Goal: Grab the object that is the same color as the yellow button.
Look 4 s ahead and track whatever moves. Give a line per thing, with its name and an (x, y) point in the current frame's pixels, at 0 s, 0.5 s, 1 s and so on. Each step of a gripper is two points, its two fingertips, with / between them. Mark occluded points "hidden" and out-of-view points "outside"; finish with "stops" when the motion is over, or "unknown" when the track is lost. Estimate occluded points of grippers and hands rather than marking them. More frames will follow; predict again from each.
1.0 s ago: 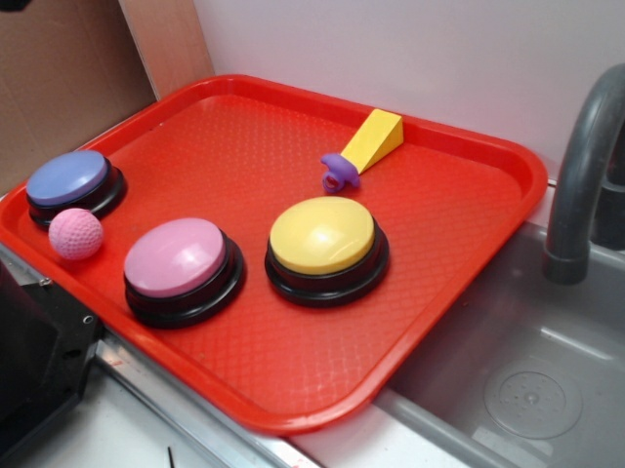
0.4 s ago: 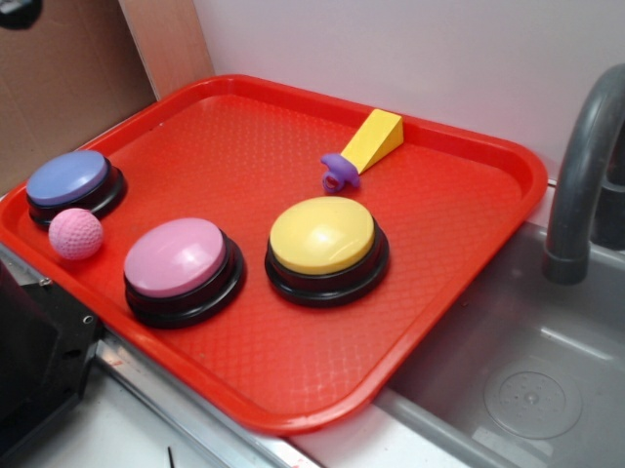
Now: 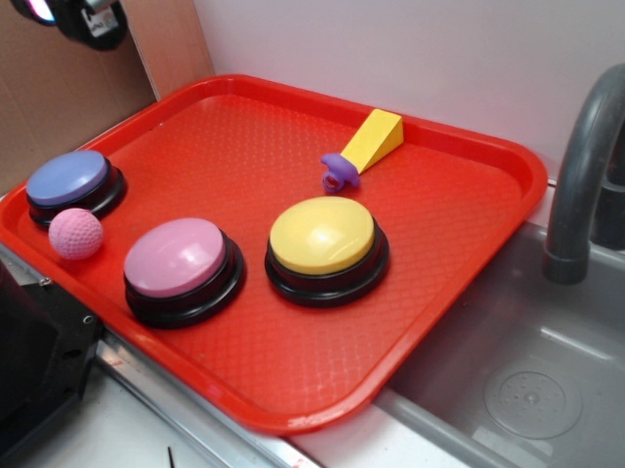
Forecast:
robot's right gripper: (69, 18)/(117, 33) (165, 78)/(223, 87) (179, 94)/(237, 106) (279, 95)/(335, 116) (313, 104)/(368, 125) (300, 103)/(355, 119) (318, 115)/(371, 131) (330, 137)/(381, 155) (350, 141)/(388, 154)

